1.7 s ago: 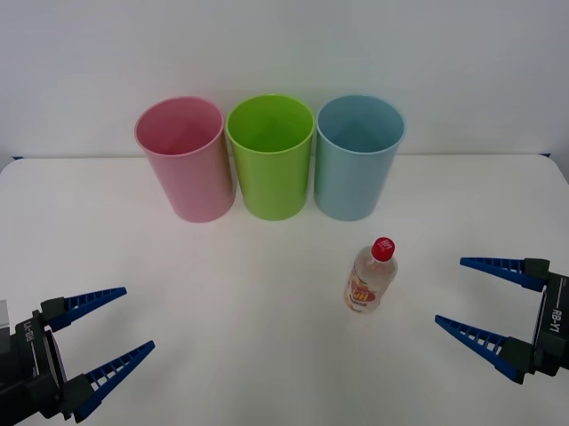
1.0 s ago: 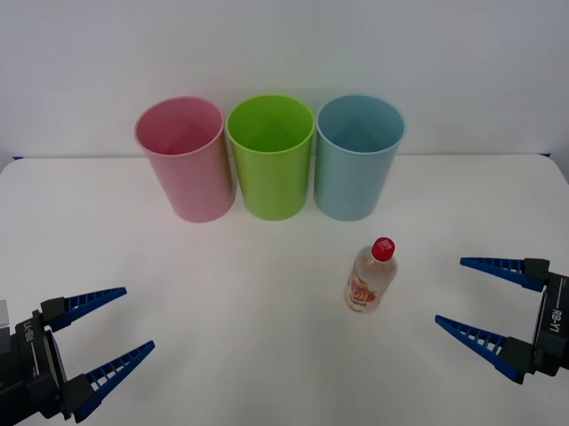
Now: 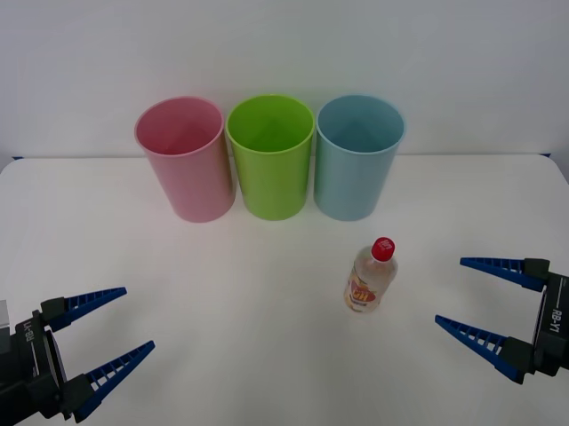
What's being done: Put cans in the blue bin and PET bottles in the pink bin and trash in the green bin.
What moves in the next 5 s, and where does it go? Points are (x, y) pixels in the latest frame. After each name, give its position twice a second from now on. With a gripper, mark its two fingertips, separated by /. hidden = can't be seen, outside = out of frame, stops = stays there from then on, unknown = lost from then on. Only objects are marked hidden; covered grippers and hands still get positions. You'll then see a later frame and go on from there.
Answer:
robot's right gripper: (441, 317)/(463, 264) (441, 317)/(463, 264) (448, 307)/(472, 251) (469, 325)/(494, 272) (471, 345)/(499, 295) (446, 354)/(475, 310) (419, 342)/(450, 303) (384, 319)/(418, 285) (356, 295)/(392, 264) (346, 292)/(383, 262) (341, 284)/(379, 255)

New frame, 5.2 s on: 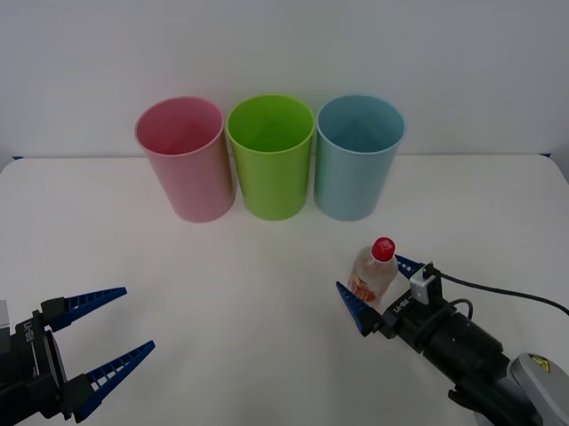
PET bottle with red cap: (371, 276) (373, 269) (392, 258) (413, 246) (430, 223) (413, 162) (343, 109) (259, 75) (199, 55) (172, 50) (167, 57)
robot's right gripper: (340, 282)/(378, 254) (355, 269)/(364, 262) (356, 267)/(365, 261) (382, 247)/(391, 239) (399, 225)/(407, 215) (377, 163)/(387, 152) (310, 110)/(320, 102) (229, 75)/(241, 69) (173, 54)/(185, 50) (142, 57)/(154, 52) (139, 71)/(151, 66)

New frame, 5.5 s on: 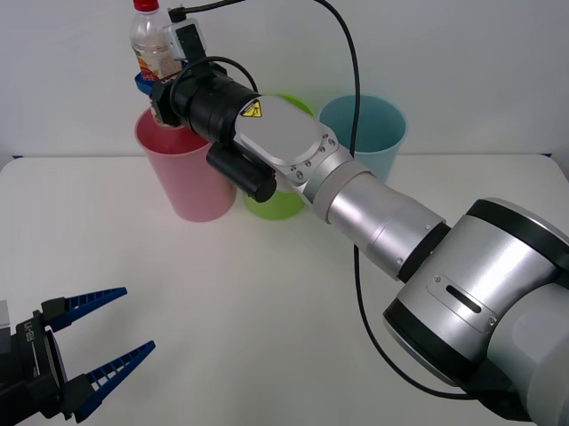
PET bottle with red cap: (162, 64) (163, 67) (172, 99) (185, 138) (197, 172) stops
robot's right gripper: (146, 71)/(157, 66) (147, 71)/(159, 66) (133, 77)/(175, 58) (126, 79)/(181, 56) (118, 65)/(174, 42) (178, 77)/(229, 47) (282, 135)/(323, 98) (374, 221)/(406, 174) (398, 270)/(426, 222) (411, 304)/(439, 254) (423, 317)/(452, 266)

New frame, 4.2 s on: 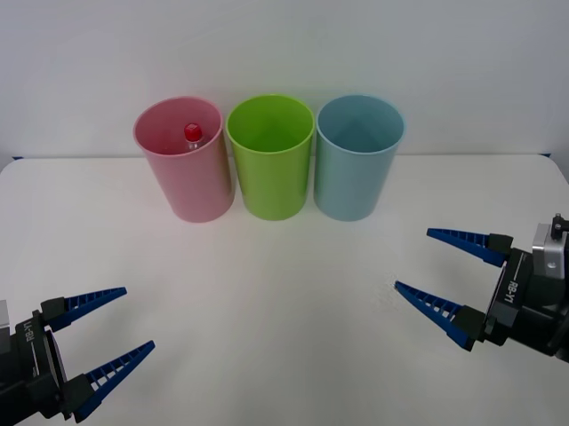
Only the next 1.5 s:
robot's right gripper: (401, 285)/(430, 237) (417, 310)/(447, 260) (424, 320)/(453, 268) (425, 320)/(454, 268)

